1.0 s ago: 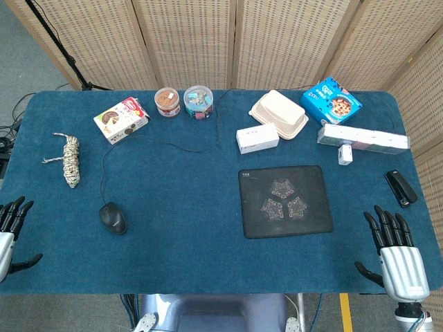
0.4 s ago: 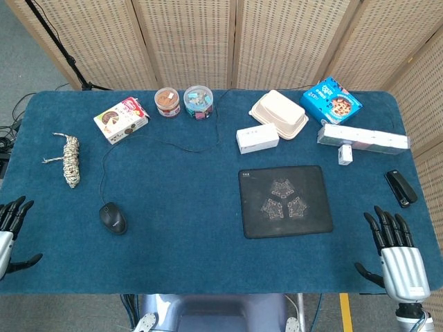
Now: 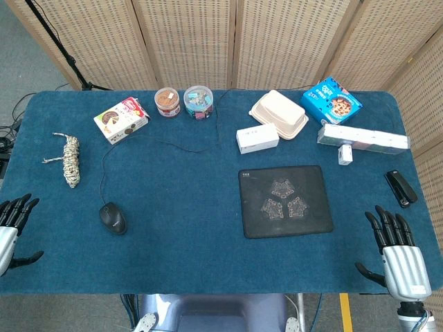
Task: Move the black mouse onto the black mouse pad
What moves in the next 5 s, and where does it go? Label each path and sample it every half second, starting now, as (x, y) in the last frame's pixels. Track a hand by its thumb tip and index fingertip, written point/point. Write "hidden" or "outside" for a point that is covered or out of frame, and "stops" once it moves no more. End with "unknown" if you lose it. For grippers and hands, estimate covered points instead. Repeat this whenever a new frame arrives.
black wired mouse: (113, 218) (113, 218) (113, 218) (115, 217) (120, 217) (147, 209) (192, 214) (206, 214) stops
left robot hand: (43, 252)/(38, 199) (62, 237)/(73, 190) (92, 232)/(111, 190) (103, 231)/(122, 202) (113, 231)/(130, 207) (141, 219)/(159, 199) (190, 223)/(208, 206) (205, 225)/(219, 205) (191, 221)/(215, 184) (108, 211)/(112, 163) (60, 218)/(48, 165)
right robot hand: (356, 264)/(366, 212) (356, 262)/(367, 212) (359, 261)/(370, 210) (361, 260)/(374, 209) (361, 260)/(375, 209) (361, 260)/(374, 209) (362, 259)/(376, 208) (365, 259)/(381, 207) (366, 261)/(381, 209) (326, 259)/(326, 206) (268, 258)/(254, 206)

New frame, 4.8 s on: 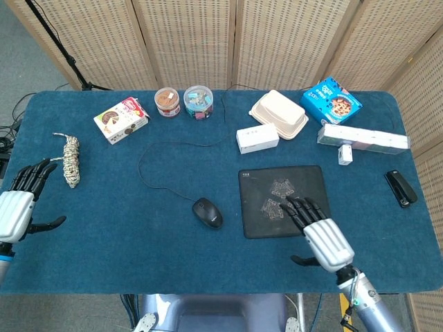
black wired mouse: (208, 213) (208, 213) (208, 213) (208, 213) (207, 213) (206, 211) (215, 202) (256, 184) (282, 192) stops
left robot hand: (66, 217)/(57, 165) (51, 220)/(35, 165) (42, 218)/(23, 163) (39, 217)/(17, 162) (36, 216)/(13, 161) (34, 216)/(11, 161) (36, 217)/(13, 162) (39, 220)/(18, 164) (41, 221)/(22, 166) (40, 220)/(21, 165) (38, 218)/(18, 164)
right robot hand: (291, 257)/(280, 205) (234, 258)/(215, 208) (208, 241)/(195, 195) (204, 235)/(196, 189) (202, 229)/(197, 186) (202, 224)/(199, 194) (210, 215)/(209, 188) (249, 197)/(249, 171) (271, 202)/(276, 179) (272, 204)/(280, 182) (273, 201)/(282, 177)

